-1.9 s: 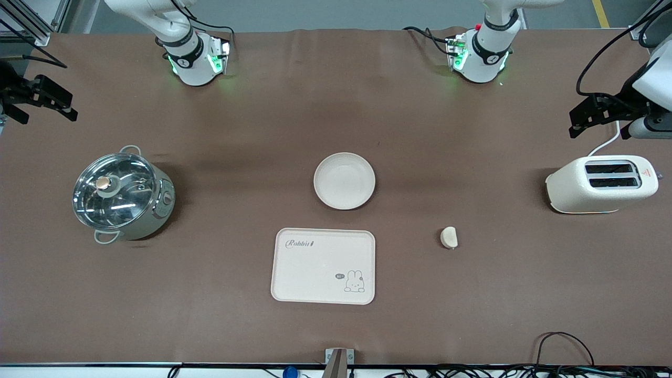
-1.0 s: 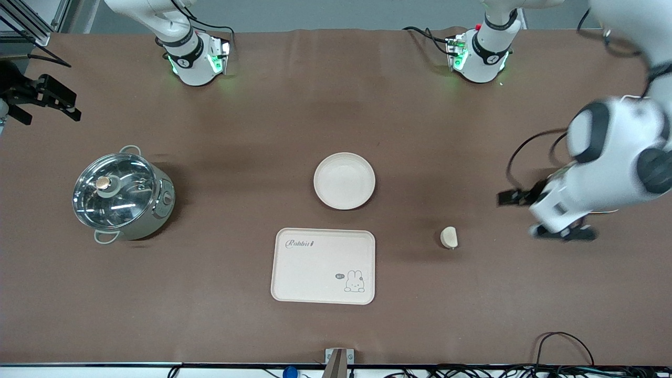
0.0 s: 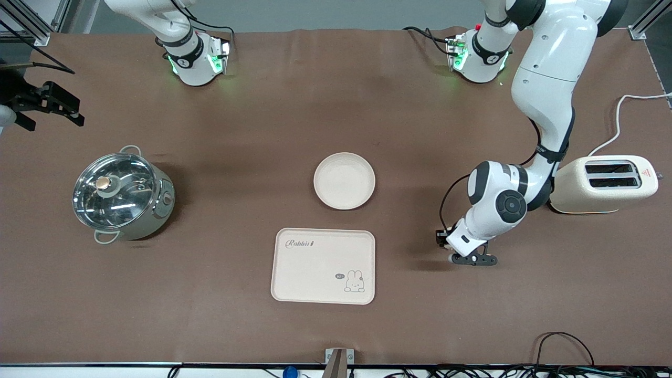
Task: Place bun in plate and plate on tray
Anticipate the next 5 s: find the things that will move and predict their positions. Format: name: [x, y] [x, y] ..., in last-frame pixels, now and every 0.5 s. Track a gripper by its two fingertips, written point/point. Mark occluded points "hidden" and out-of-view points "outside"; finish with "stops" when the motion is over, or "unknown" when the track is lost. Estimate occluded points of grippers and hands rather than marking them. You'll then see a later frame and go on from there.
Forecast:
robot's left gripper: [440, 243]/[452, 244] [411, 229]/[415, 229] [339, 198]/[345, 197] [328, 203]/[353, 196] [417, 227]/[450, 223] [523, 212]/[564, 212] [550, 147]/[594, 146] [545, 149]/[590, 149] [551, 151]/[597, 151] stops
robot's right gripper: [37, 127]/[82, 123] [43, 133]/[88, 128] [74, 151]/[116, 143] [127, 183]/[164, 174] [216, 201]/[245, 190] [276, 194]/[298, 184] [306, 187]/[323, 178] [309, 186]/[324, 179] [310, 186]/[320, 181] [313, 185]/[317, 183] [315, 184]/[316, 183]

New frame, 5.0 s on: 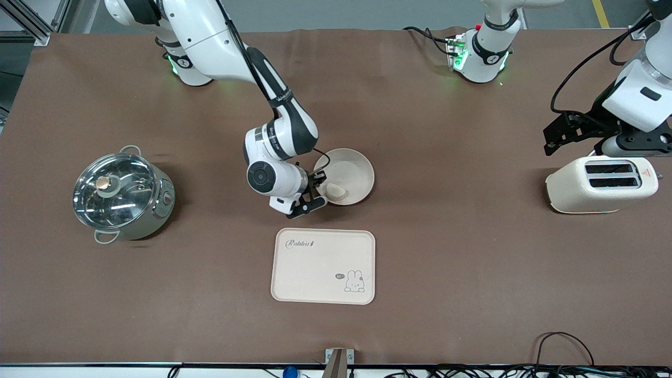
small white bun: [335, 191] [324, 209] [313, 228] [308, 251] [303, 275] stops
round cream plate: [343, 176] [336, 195] [329, 214] [326, 240] [323, 267] stops
robot's right gripper: [315, 184]/[317, 183] [302, 198]/[303, 197] [296, 215]/[297, 215] [294, 246]/[295, 246] [294, 262]/[295, 262] [295, 261]/[296, 262] [282, 263]/[301, 265] [234, 260]/[265, 258] [138, 239]/[175, 240] [75, 194]/[115, 195] [33, 142]/[75, 139]

